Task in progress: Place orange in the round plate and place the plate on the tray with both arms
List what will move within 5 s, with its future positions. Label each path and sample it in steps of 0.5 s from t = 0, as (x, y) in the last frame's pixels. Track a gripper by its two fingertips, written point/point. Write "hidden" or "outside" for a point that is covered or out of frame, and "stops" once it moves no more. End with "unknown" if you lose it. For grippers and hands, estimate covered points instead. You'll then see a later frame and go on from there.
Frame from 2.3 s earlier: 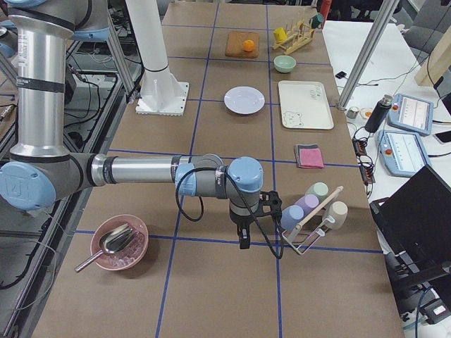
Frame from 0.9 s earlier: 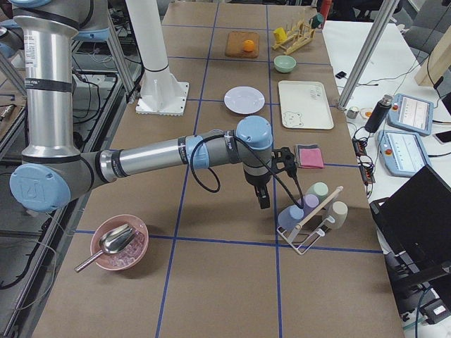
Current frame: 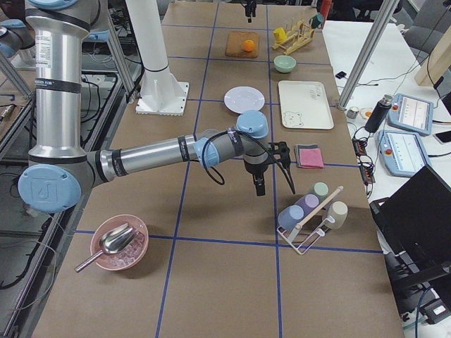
orange: (249, 46) (249, 46) (249, 47) (252, 50) (254, 53) (256, 55) hidden hidden hidden (245, 102) (245, 102)
robot's left gripper: (254, 27)/(250, 32) (255, 42)/(250, 49) (254, 46)/(249, 52) (252, 48)/(248, 54) (255, 50)/(252, 55) (255, 64)/(253, 70) (249, 87)/(248, 94) (246, 100)/(245, 108) (250, 97)/(248, 106) (264, 63)/(259, 71) (272, 26)/(265, 33)
robot's right gripper: (256, 174)/(259, 195) (253, 176)/(257, 197) (253, 177)/(257, 198) (253, 177)/(257, 198) (253, 175)/(257, 196) (257, 166)/(259, 186) (260, 153)/(259, 173) (260, 143)/(258, 163) (260, 131)/(256, 151) (259, 117)/(251, 136) (250, 106)/(241, 124)

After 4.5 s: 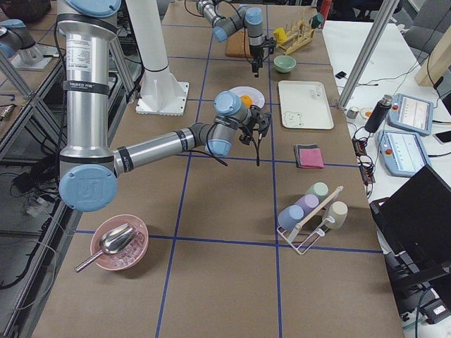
orange: (245, 102) (245, 102) (245, 102) (245, 102) (245, 102) (247, 101) (248, 100) (250, 96) (252, 92) (276, 92) (301, 93)
white round plate: (245, 100) (245, 100) (245, 100) (245, 100) (245, 100) (246, 99) (247, 98) (248, 95) (250, 91) (273, 91) (297, 92)
robot's left gripper: (263, 65)/(259, 74) (272, 28)/(265, 35) (269, 4)/(264, 10) outside/(261, 2) outside/(258, 1) outside/(257, 1) outside/(256, 1) outside/(253, 1) outside stops
robot's right gripper: (259, 118)/(252, 138) (250, 107)/(242, 124) (237, 101)/(229, 118) (228, 97)/(219, 111) (229, 97)/(220, 109) (232, 98)/(225, 108) (237, 101)/(231, 109) (237, 102)/(235, 103) (241, 89)/(240, 91) (263, 86)/(262, 88) (294, 92)/(293, 93)

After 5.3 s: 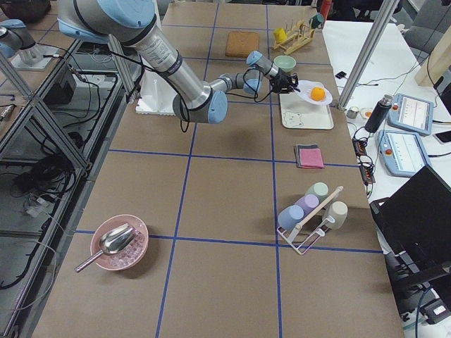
orange: (318, 94) (312, 94) (306, 94) (301, 94) stops
white round plate: (313, 92) (311, 95) (309, 98) stops
robot's right gripper: (299, 93)/(298, 94) (292, 90)/(284, 98) (291, 88)/(281, 102) (299, 103)/(293, 118) (296, 146)/(297, 165) (269, 200)/(274, 223) (246, 224)/(248, 250) stops

